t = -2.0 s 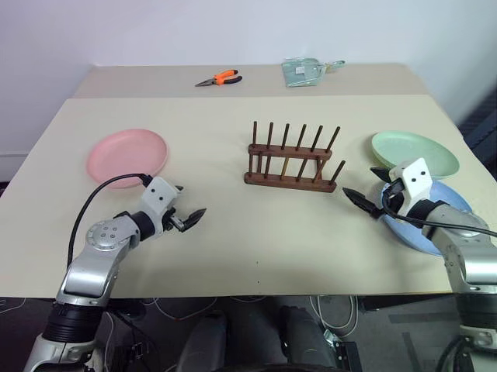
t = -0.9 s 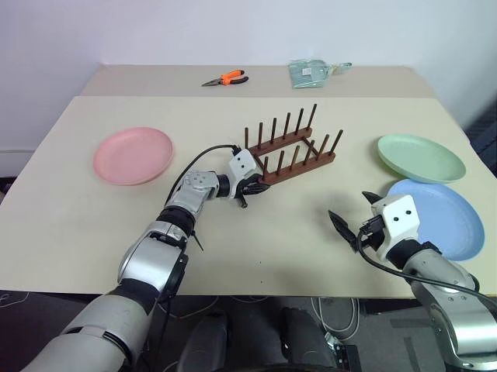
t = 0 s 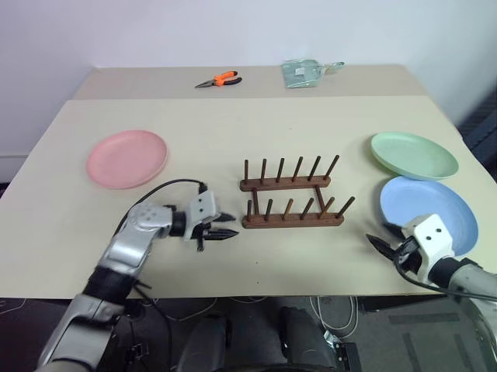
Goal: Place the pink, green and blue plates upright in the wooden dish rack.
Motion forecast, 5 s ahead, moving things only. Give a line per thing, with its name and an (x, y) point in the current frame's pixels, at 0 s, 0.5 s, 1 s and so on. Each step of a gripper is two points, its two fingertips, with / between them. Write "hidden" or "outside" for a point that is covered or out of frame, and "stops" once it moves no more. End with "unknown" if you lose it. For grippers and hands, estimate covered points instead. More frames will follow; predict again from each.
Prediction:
wooden dish rack: (293, 197) (298, 183) (292, 164) stops
pink plate: (130, 157) (130, 157) (130, 157) (130, 157) (186, 125) (250, 88) (288, 79) (329, 69) (345, 91) (341, 115) (339, 136)
left gripper: (239, 232)/(236, 219) (264, 214)/(260, 210) (236, 191)/(231, 187) (105, 157)/(99, 153) (153, 129)/(148, 127) (207, 91)/(202, 92) (227, 85)/(214, 86) (230, 105)/(198, 99) (288, 211)/(272, 179) (290, 218)/(274, 185) (288, 220)/(274, 187)
right gripper: (366, 234)/(384, 223) (326, 214)/(335, 209) (315, 200)/(324, 195) (272, 213)/(292, 187) (267, 176)/(283, 169) (263, 133)/(270, 148) (273, 129)/(278, 133) (312, 109)/(324, 105) (344, 103)/(352, 102) (364, 111)/(383, 105) (405, 117)/(442, 103)

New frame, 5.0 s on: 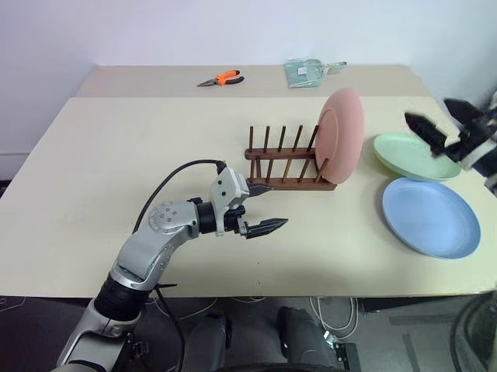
green plate: (416, 157) (416, 157) (442, 98) (363, 17) (320, 89) (306, 136) (306, 136) (301, 136) stops
blue plate: (430, 218) (430, 218) (430, 218) (430, 218) (430, 218) (430, 218) (430, 218) (436, 191) (428, 83) (271, 45) (265, 96)
left gripper: (288, 220)/(273, 188) (294, 215)/(279, 183) (290, 214)/(275, 182) (247, 198)/(229, 173) (234, 197)/(215, 173) (242, 198)/(224, 174) (273, 205)/(256, 177) (280, 211)/(265, 182) (265, 208)/(249, 180) (217, 192)/(197, 171) (219, 192)/(198, 171)
right gripper: (405, 113)/(443, 99) (412, 169)/(426, 154) (421, 135)/(427, 129) (363, 33)/(373, 33) (310, 107)/(318, 106) (304, 122)/(335, 106) (399, 166)/(440, 149) (392, 201)/(403, 192) (399, 83)/(408, 82) (279, 6)/(292, 7) (259, 39)/(284, 42)

